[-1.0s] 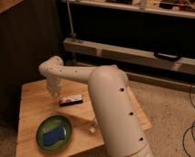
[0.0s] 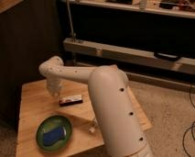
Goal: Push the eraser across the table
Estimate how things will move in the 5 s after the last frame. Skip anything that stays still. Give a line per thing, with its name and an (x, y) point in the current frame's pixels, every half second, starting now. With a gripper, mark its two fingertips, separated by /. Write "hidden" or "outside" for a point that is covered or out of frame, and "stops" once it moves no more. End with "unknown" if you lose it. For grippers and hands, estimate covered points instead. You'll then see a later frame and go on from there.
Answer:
robot's right gripper: (57, 98)/(54, 99) (57, 98)/(54, 99) (54, 91)/(52, 91) (51, 83)/(48, 83) (60, 86)/(57, 86) (60, 86)/(57, 87) (60, 90)/(58, 91) (64, 90)/(62, 91) (66, 93)/(64, 94) (67, 94)/(65, 95) (67, 97)/(65, 97)

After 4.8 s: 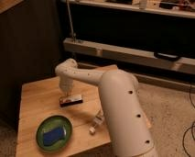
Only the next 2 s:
black and white eraser: (71, 101) (72, 103) (74, 107) (76, 110) (78, 112)
robot's right gripper: (67, 95)/(65, 96) (68, 99)/(65, 100) (70, 102)/(67, 103) (72, 105)/(70, 106) (74, 108)/(71, 109)

